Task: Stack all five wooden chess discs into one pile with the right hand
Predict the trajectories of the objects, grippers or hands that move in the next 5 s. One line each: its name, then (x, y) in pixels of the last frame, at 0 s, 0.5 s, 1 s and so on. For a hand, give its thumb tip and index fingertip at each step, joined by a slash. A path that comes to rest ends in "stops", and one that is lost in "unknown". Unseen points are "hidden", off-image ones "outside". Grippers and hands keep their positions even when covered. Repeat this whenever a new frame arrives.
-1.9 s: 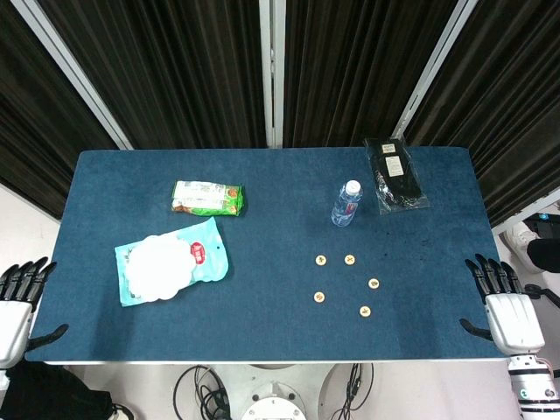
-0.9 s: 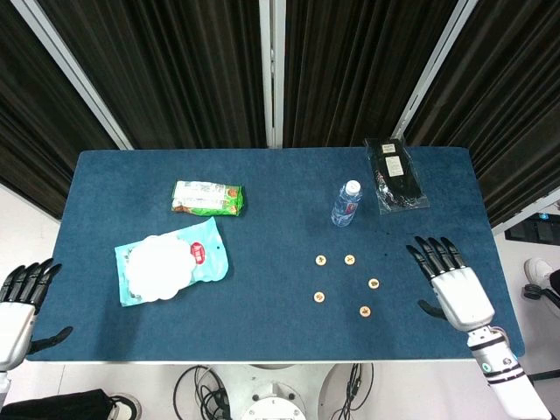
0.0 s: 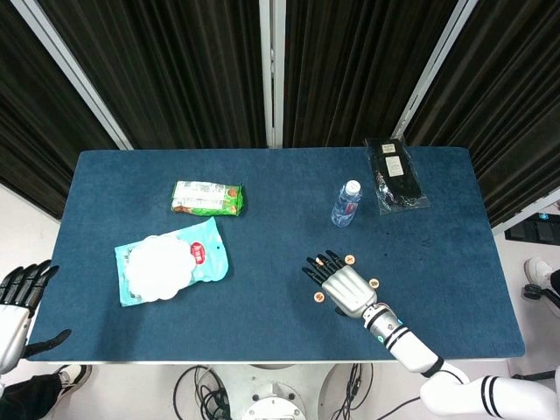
wooden chess disc: (319, 297) (319, 297) (319, 297) (320, 297) (328, 296) (356, 301) (366, 310) stops
right robot hand: (335, 309)/(303, 269) (326, 304)/(307, 284) (324, 302)/(313, 291) (324, 302)/(314, 291) (332, 301)/(322, 290) (361, 306)/(351, 295) (371, 314)/(361, 304) (370, 314)/(361, 305) (370, 316)/(361, 306) (371, 316)/(361, 304) (374, 311)/(362, 295)

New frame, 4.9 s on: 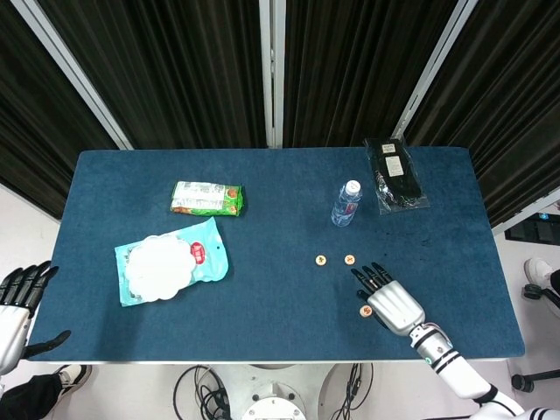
wooden chess disc: (374, 283) (374, 283) (374, 283) (374, 284) (377, 293) (370, 308) stops
right robot hand: (374, 314)/(361, 298) (377, 298)/(366, 282) (377, 291)/(370, 276) (378, 290)/(372, 278) (381, 298)/(374, 287) (374, 313)/(365, 302) (371, 315)/(362, 305) (371, 315)/(362, 304) (373, 316)/(361, 302) (370, 281)/(359, 261) (353, 268)/(342, 248)

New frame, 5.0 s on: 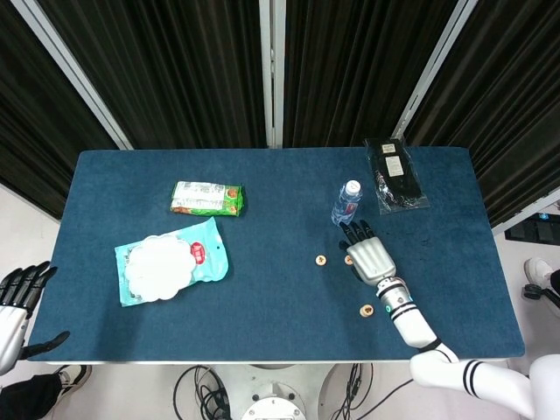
wooden chess disc: (349, 260) (349, 260) (353, 260) (365, 286) (369, 302) (369, 308) (369, 309) (369, 309) (369, 309) (369, 309) hidden
right robot hand: (353, 268)/(342, 248) (353, 265)/(347, 253) (357, 265)/(350, 254) (368, 291)/(361, 279) (373, 308)/(365, 296) (373, 314)/(365, 302) (374, 314)/(364, 302) (374, 315)/(363, 301) (357, 293)/(345, 275) (340, 274)/(327, 253) (326, 267)/(314, 249)

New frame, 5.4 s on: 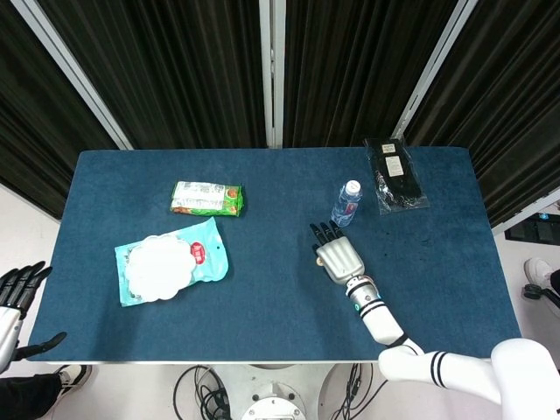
wooden chess disc: (321, 261) (323, 261) (349, 282) (367, 302) (370, 307) stops
right robot hand: (326, 266)/(318, 254) (327, 266)/(319, 255) (353, 288)/(344, 276) (372, 307)/(363, 296) (374, 312)/(366, 301) (374, 313)/(366, 302) (374, 313)/(365, 301) (379, 315)/(367, 300) (382, 317)/(370, 299) (382, 317)/(370, 299) (406, 312)/(398, 285)

